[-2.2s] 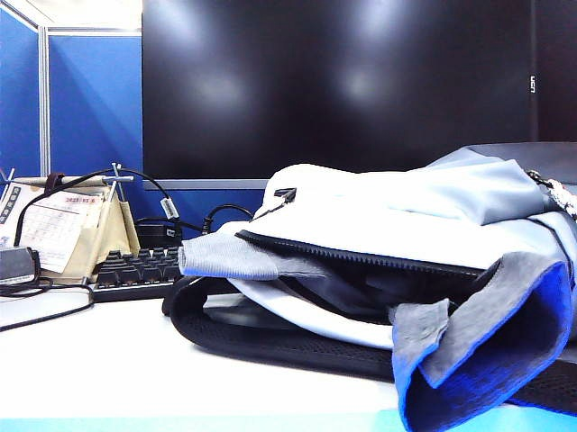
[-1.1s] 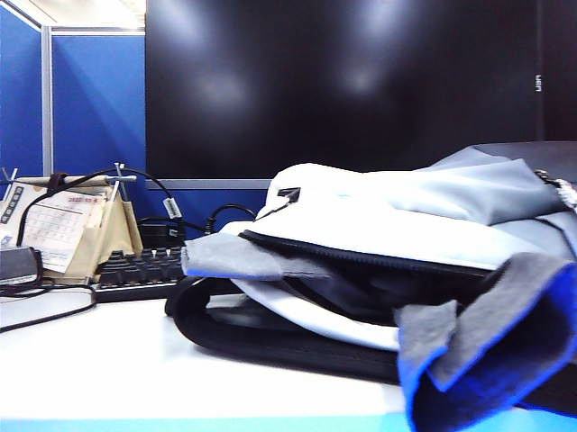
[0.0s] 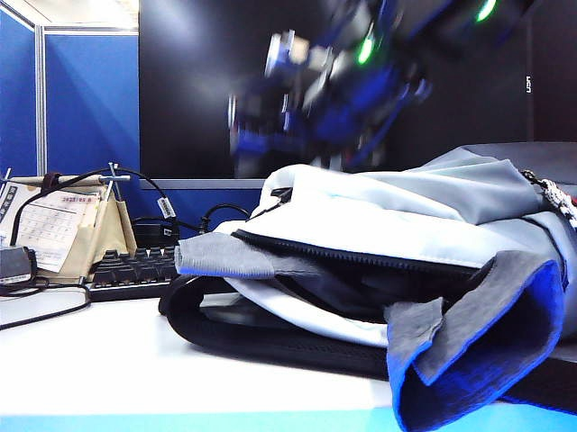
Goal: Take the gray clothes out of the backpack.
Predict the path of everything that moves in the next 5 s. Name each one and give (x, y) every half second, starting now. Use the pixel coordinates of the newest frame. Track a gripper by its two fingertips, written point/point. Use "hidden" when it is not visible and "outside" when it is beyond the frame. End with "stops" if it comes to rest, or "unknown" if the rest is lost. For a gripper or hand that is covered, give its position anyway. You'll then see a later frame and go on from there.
gray clothes: (382, 283) (381, 278) (378, 268) (375, 259) (370, 250) (371, 252) (370, 259) (289, 233) (93, 166) (60, 249) (55, 278)
white and gray backpack: (397, 263) (399, 252) (401, 233) (398, 225) (389, 220) (388, 219) (388, 221) (388, 231) (389, 253) (385, 273) (383, 279)
robot's left gripper: outside outside outside (49, 40)/outside (199, 141)/(245, 128) (301, 186)/(361, 171) (362, 231)/(381, 229) (256, 200)/(260, 201) outside outside outside
robot's right gripper: (233, 162)/(299, 180) (269, 164)/(272, 165) (356, 26)/(358, 27) (332, 10)/(334, 12) outside outside outside outside (352, 98)/(354, 100) (266, 100)/(322, 144) (287, 22)/(303, 40)

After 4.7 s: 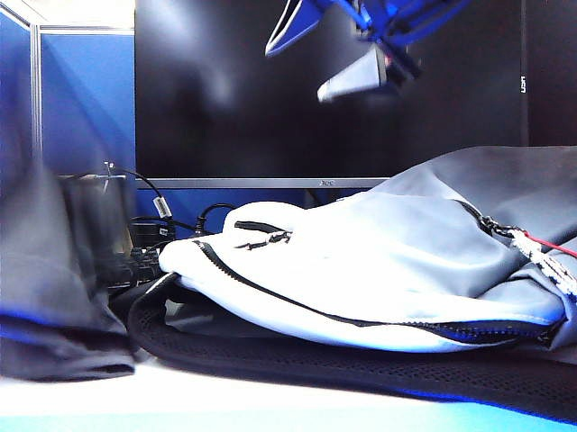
robot's right gripper: (268, 46)/(321, 94) outside outside outside outside outside outside stops

